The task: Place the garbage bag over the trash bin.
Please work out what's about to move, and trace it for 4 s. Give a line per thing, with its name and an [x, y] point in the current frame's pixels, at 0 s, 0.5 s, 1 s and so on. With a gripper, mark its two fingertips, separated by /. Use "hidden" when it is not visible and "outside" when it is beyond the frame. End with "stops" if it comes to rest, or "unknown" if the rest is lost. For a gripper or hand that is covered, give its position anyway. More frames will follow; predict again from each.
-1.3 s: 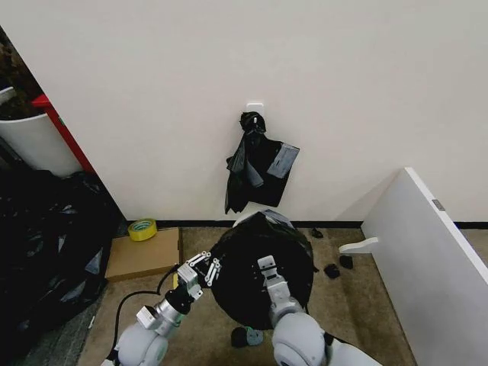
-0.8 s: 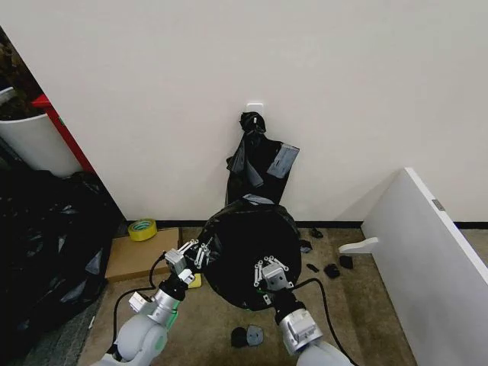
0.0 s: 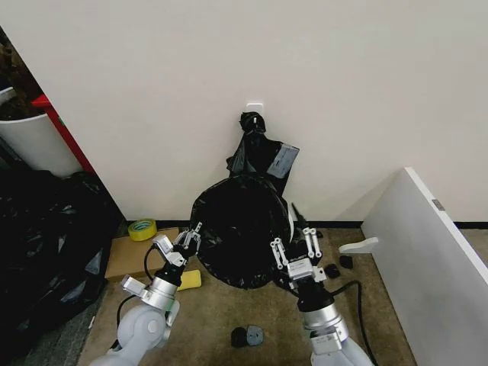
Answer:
trash bin lined with black garbage bag: [242, 232] [242, 245] [242, 262] [231, 262] [227, 270] [225, 275] stops
robot's left gripper: [203, 215]/[203, 215] [197, 229]/[198, 229] [202, 252]/[203, 251] [189, 248]/[190, 247] [192, 261]/[193, 260] [182, 277]/[198, 269] [160, 259]/[189, 247] [128, 210]/[169, 207] [115, 204]/[158, 199]
robot's right gripper: [293, 207]/[274, 214] [349, 193]/[308, 193] [299, 213]/[264, 227] [291, 215]/[258, 233] [286, 216]/[252, 235] [287, 217]/[253, 236] [295, 214]/[261, 229] [348, 201]/[310, 206] [377, 200]/[337, 204]

